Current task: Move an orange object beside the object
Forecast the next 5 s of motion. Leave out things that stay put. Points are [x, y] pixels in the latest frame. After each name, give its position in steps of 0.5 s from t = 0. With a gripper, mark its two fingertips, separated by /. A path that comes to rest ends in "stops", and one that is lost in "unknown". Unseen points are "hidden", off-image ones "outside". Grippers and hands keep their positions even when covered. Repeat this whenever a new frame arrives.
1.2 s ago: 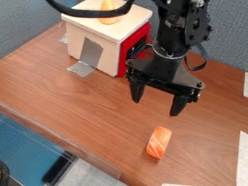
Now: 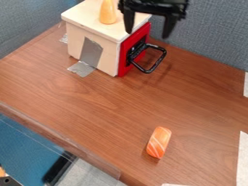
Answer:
orange toy carrot: [108, 11] [108, 11] [108, 11] [108, 11] [108, 11] [108, 11] [108, 12] [106, 11] [105, 11] [107, 13] [123, 25]
black robot gripper: [129, 33]/[164, 38] [114, 21]/[147, 25] [99, 10]/[129, 12] [93, 10]/[122, 12] [94, 18]/[121, 21] [98, 19]/[124, 21] [99, 20]/[124, 22] [98, 18]/[120, 20] [96, 16]/[117, 18] [98, 17]/[117, 18] [112, 29]/[134, 30]

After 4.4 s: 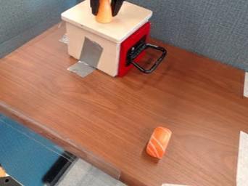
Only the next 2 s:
orange toy carrot: [104, 10] [120, 22] [133, 47] [143, 88] [146, 105]
black robot gripper: [95, 15]/[114, 16] [109, 27]/[130, 28] [121, 51]/[144, 53] [131, 91]/[153, 96] [134, 106]/[155, 113]

